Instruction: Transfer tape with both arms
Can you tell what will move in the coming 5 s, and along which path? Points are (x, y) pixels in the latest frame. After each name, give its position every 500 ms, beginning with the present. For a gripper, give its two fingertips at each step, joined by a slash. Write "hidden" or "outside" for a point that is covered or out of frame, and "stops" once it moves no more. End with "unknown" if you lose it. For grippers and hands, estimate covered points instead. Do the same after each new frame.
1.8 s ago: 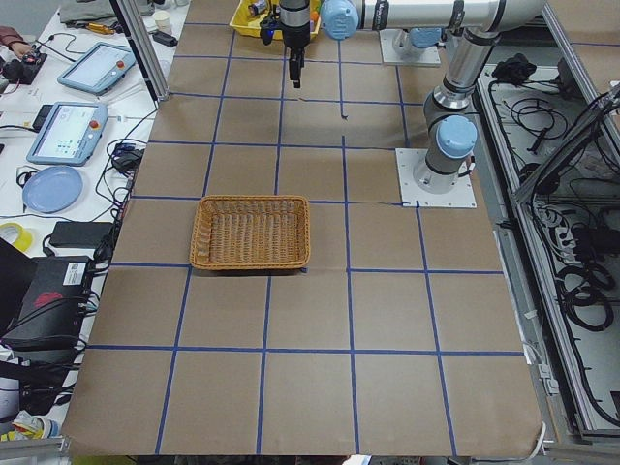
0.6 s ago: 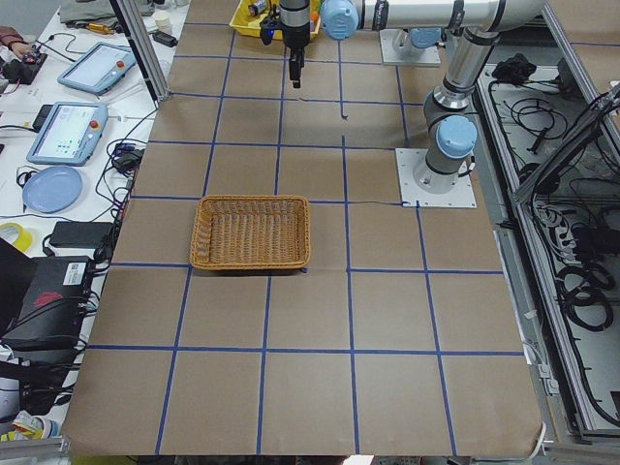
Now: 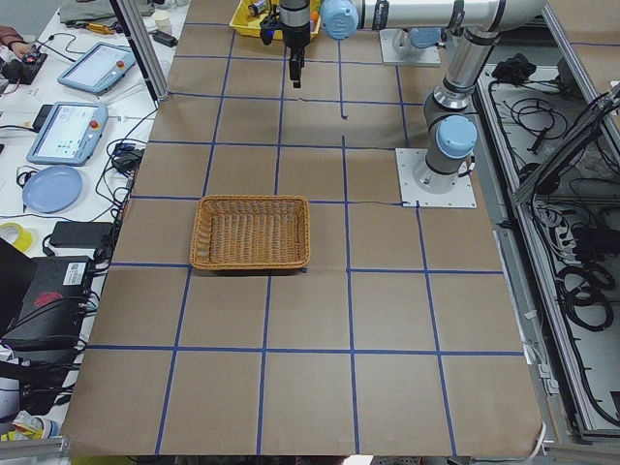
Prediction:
yellow tape roll: hidden hidden hidden hidden hidden hidden hidden hidden (256, 7) (255, 28) (255, 60)
robot's right gripper: outside outside outside outside (292, 7)/outside (296, 13)/(285, 7) (295, 13)/(291, 11) (287, 2)/outside (272, 4)/(269, 2) (266, 35)/(264, 32) (261, 68)/(259, 65)

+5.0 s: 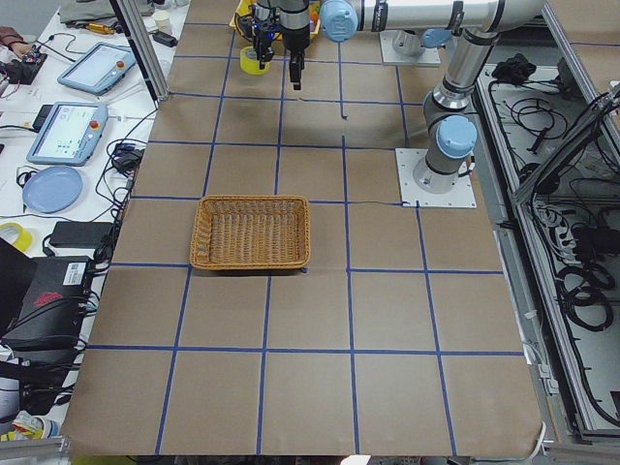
yellow tape roll: (255, 60) (263, 74) (279, 84) (299, 92) (301, 93) (302, 94) (303, 94) (303, 94) (303, 94) (303, 94) (298, 98)
robot's left gripper: (298, 90)/(301, 71) (298, 90)/(301, 71) (298, 91)/(301, 71) (298, 91)/(301, 71) (298, 90)/(301, 71) (298, 88)/(301, 69) (295, 82)/(298, 62) (292, 85)/(295, 67) (292, 97)/(295, 79) (300, 108)/(303, 91) (303, 110)/(306, 99)
robot's right gripper: (261, 68)/(259, 65) (271, 87)/(269, 84) (298, 95)/(296, 92) (307, 101)/(305, 98) (306, 101)/(299, 90) (288, 56)/(282, 41) outside outside stops

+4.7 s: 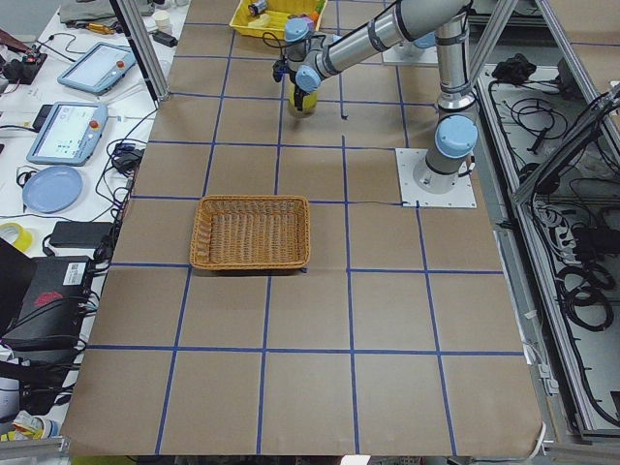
yellow tape roll: (303, 94) (294, 102) (284, 109) (275, 126) (265, 173) (270, 215) (263, 224) (259, 231) stops
robot's left gripper: (302, 111)/(306, 95) (303, 108)/(305, 101) (293, 112)/(294, 108) (268, 140)/(269, 136) (258, 190)/(260, 185) (262, 234)/(264, 229) (252, 239)/(257, 228) (233, 205)/(243, 184) (250, 130)/(253, 108) (278, 83)/(279, 63) (289, 75)/(291, 56)

